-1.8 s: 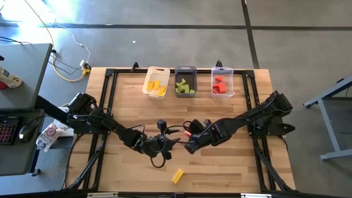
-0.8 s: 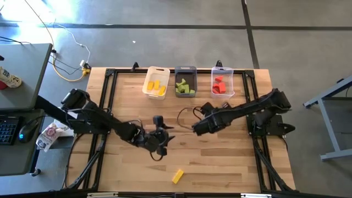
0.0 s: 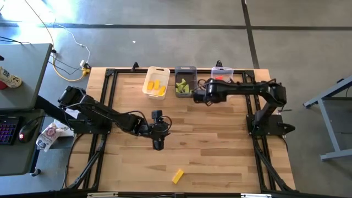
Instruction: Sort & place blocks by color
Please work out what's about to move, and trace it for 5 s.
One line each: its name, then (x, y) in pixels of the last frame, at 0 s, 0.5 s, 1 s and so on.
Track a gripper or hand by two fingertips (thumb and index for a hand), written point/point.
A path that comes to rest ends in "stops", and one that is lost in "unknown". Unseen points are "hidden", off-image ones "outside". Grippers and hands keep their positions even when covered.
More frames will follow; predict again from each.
red block: hidden hidden hidden (218, 80) (219, 80) (220, 80) (222, 83) (224, 87) stops
robot's left gripper: (170, 126)/(170, 133) (170, 126)/(170, 133) (170, 126)/(170, 133) (170, 126)/(170, 133) (169, 126)/(169, 132) (169, 126)/(169, 132) (163, 122)/(164, 129) (157, 123)/(158, 130) (152, 126)/(154, 133) stops
robot's right gripper: (221, 90)/(221, 90) (221, 85)/(222, 84) (219, 78)/(220, 78) (220, 74)/(220, 74) (218, 77)/(219, 77) (218, 77)/(221, 76) (217, 76)/(220, 73) (206, 91)/(210, 88) (197, 115)/(200, 111) (189, 139)/(191, 134) (185, 156)/(184, 149)

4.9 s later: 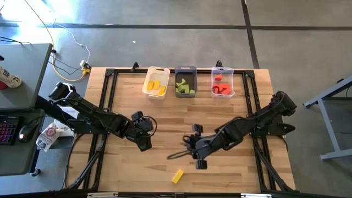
yellow block: (178, 176) (178, 176) (178, 176) (178, 176) (178, 176) (178, 176) (177, 176) (176, 171) (177, 159) (175, 148) (168, 137)
robot's left gripper: (152, 128)/(154, 134) (152, 128)/(154, 134) (152, 130)/(154, 136) (152, 131)/(154, 137) (152, 131)/(154, 137) (152, 131)/(154, 137) (152, 131)/(154, 137) (151, 132)/(154, 138) (155, 131)/(158, 136) (160, 132)/(163, 136) (161, 132)/(163, 137)
robot's right gripper: (186, 152)/(185, 146) (186, 166)/(183, 157) (184, 175)/(179, 167) (183, 178)/(178, 172) (183, 180)/(178, 174) (181, 178)/(176, 172) (182, 177)/(178, 172) (182, 174)/(181, 172) (183, 159)/(182, 157) (179, 147)/(178, 146) (173, 140)/(173, 138)

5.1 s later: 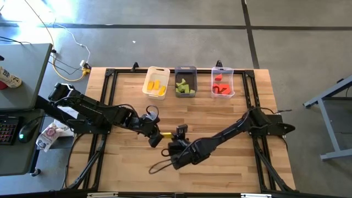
yellow block: (167, 135) (166, 133) (166, 131) (166, 130) (165, 126) (164, 121) (159, 101) (157, 88) (156, 86) (155, 87) (155, 89)
robot's left gripper: (161, 132)/(164, 137) (161, 132)/(163, 136) (162, 133)/(163, 134) (165, 132)/(165, 133) (167, 131)/(167, 132) (164, 123)/(165, 124) (160, 103)/(160, 103) (156, 90)/(156, 90) (153, 87)/(155, 88) (156, 89)/(159, 91) (157, 92)/(159, 95)
robot's right gripper: (172, 137)/(172, 135) (169, 133)/(169, 131) (169, 132)/(169, 130) (168, 132)/(169, 130) (169, 131)/(169, 129) (169, 133)/(170, 128) (170, 133)/(171, 128) (170, 133)/(171, 128) (170, 133)/(171, 128) (172, 132)/(173, 127) (184, 121)/(186, 116)

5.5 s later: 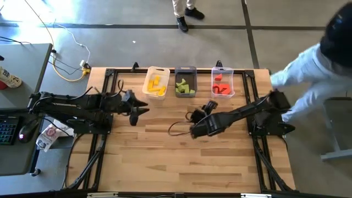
robot's left gripper: (149, 104)/(150, 109) (146, 113)/(146, 117) (144, 118)/(144, 122) (141, 116)/(140, 121) (135, 112)/(134, 117) (137, 117)/(136, 122) stops
robot's right gripper: (196, 112)/(199, 107) (199, 110)/(202, 105) (210, 109)/(213, 104) (216, 110)/(218, 106) (219, 111)/(220, 107) (223, 112)/(225, 107) stops

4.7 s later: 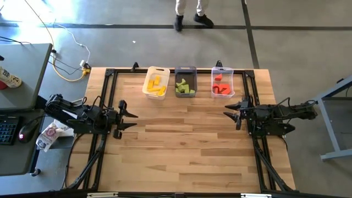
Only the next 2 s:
human hand: outside (1, 148)/(7, 141) (7, 142)/(16, 133) (13, 137)/(24, 127) (13, 136)/(26, 126)

